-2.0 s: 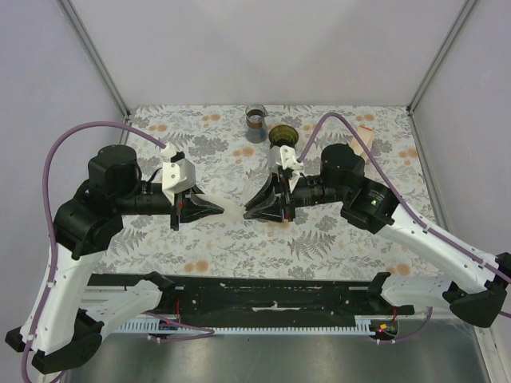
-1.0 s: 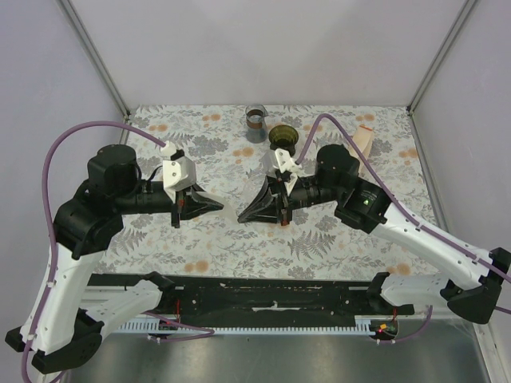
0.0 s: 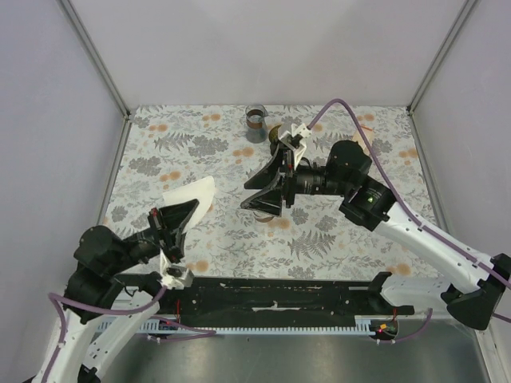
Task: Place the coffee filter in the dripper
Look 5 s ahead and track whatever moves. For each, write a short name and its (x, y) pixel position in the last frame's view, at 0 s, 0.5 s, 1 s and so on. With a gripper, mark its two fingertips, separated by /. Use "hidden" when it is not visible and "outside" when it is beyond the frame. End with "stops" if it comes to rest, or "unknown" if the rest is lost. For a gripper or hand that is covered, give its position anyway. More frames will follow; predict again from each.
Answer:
white paper coffee filter: (192, 201) (194, 199) (195, 202) (195, 204) (194, 204) (193, 201) (191, 196) (192, 190) (205, 197) (213, 201) (214, 202)
robot's left gripper: (200, 200)/(200, 200) (205, 205)/(205, 205) (206, 206)/(206, 206) (206, 206)/(206, 206) (206, 206)/(206, 206) (208, 209)/(208, 209) (206, 209)/(206, 209) (196, 174)/(196, 174) (214, 195)/(214, 195) (217, 202)/(217, 202) (217, 202)/(217, 202)
robot's right gripper: (242, 204)/(244, 186) (229, 194)/(230, 187) (222, 194)/(222, 190) (222, 198)/(222, 197) (220, 198)/(220, 198) (217, 200)/(217, 200) (217, 202)/(216, 195) (244, 195)/(244, 174) (250, 196)/(250, 172) (240, 197)/(238, 183) (234, 198)/(233, 192)

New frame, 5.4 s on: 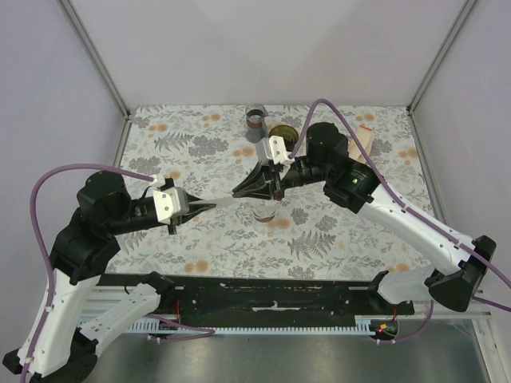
robot's right gripper: (233, 194)/(233, 192) (233, 200)/(232, 195) (233, 195)/(233, 195) (231, 199)/(231, 199) (231, 196)/(231, 196) (232, 195)/(232, 194) (232, 192)/(232, 192) (231, 193)/(231, 192) (229, 202)/(228, 198) stops

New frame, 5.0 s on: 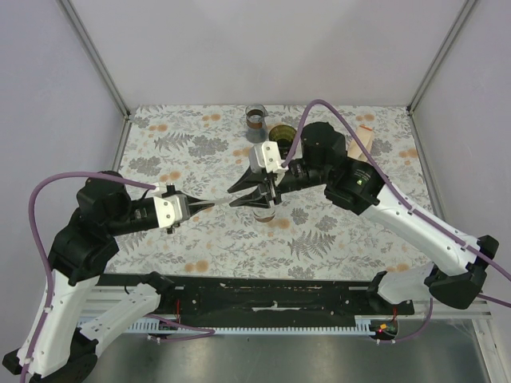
white paper coffee filter: (212, 202) (209, 195) (210, 194) (213, 193) (227, 198) (230, 206) (232, 200) (229, 202) (228, 218) (225, 223) (225, 224)
robot's left gripper: (215, 202)/(215, 202) (215, 195)/(215, 195) (214, 184)/(214, 184) (215, 187)/(217, 193) (212, 187)/(217, 205) (220, 211)/(220, 211) (214, 197)/(214, 197) (223, 199)/(224, 205) (225, 205)/(227, 211) stops
robot's right gripper: (230, 204)/(228, 192) (240, 203)/(237, 180) (236, 202)/(232, 184) (234, 197)/(234, 197) (252, 200)/(252, 200) (247, 203)/(246, 200) (247, 208)/(247, 176) (236, 201)/(236, 201) (239, 213)/(239, 213) (240, 216)/(240, 216) (238, 218)/(238, 218)

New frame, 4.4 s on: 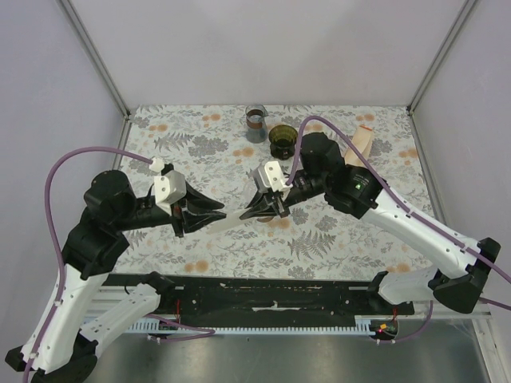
white paper coffee filter: (225, 223) (225, 224) (224, 225) (225, 223) (228, 220) (229, 218) (230, 217) (231, 217) (233, 216) (235, 217) (237, 217)
robot's right gripper: (240, 216)/(240, 216) (238, 218)/(238, 218) (237, 218)/(237, 218) (234, 213)/(234, 213) (233, 214)/(233, 214) (233, 217)/(233, 217) (231, 214)/(231, 214) stops

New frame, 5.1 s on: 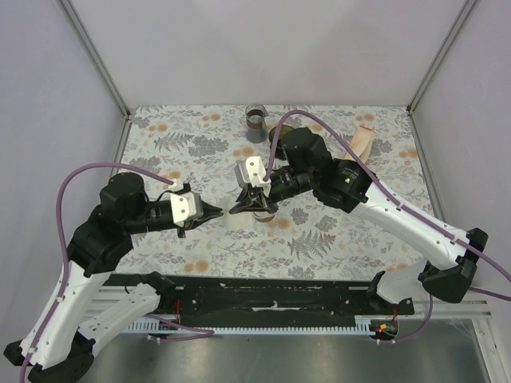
white paper coffee filter: (237, 217) (231, 216) (224, 215) (219, 220) (213, 225) (209, 224) (206, 221) (205, 222) (205, 223) (209, 209) (219, 187)
robot's left gripper: (224, 211)/(224, 211) (224, 210)/(224, 210) (215, 211)/(215, 211) (208, 215)/(208, 215) (204, 219)/(204, 219) (204, 218)/(204, 218) (203, 219)/(203, 219) (201, 220)/(201, 220) (201, 219)/(201, 219) (203, 211)/(199, 221) (199, 161)/(210, 170)
robot's right gripper: (229, 211)/(229, 211) (229, 212)/(229, 212) (232, 222)/(230, 214) (234, 228)/(229, 202) (208, 216)/(213, 194) (200, 216)/(206, 201) (202, 218)/(204, 210) (201, 220)/(206, 209) (204, 216)/(204, 216) (211, 205)/(211, 205) (217, 178)/(217, 178)

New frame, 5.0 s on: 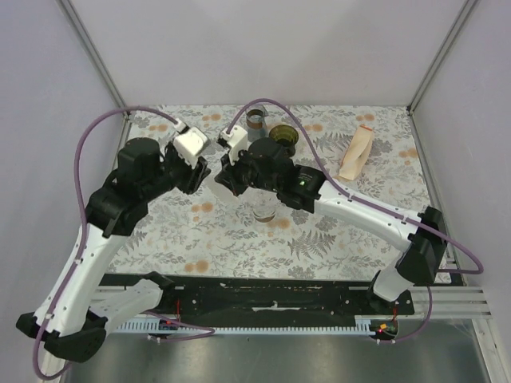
white paper coffee filter: (220, 186) (221, 184) (225, 182) (235, 181) (237, 181) (240, 182) (244, 185) (245, 187) (247, 190) (251, 190) (254, 190)
robot's left gripper: (199, 160)/(210, 170) (195, 162)/(209, 163) (190, 173)/(204, 174) (211, 180)/(224, 182) (220, 179)/(229, 180) (230, 186)/(230, 186) (231, 173)/(231, 173) (223, 170)/(241, 179) (235, 173)/(252, 184) (247, 181)/(247, 181) (221, 114)/(221, 114)
robot's right gripper: (217, 177)/(217, 177) (223, 165)/(223, 165) (230, 182)/(238, 173) (262, 162)/(275, 148) (264, 167)/(277, 153) (265, 169)/(277, 155) (267, 168)/(280, 155) (269, 169)/(283, 154) (273, 172)/(288, 157) (276, 170)/(291, 155) (279, 173)/(296, 152)

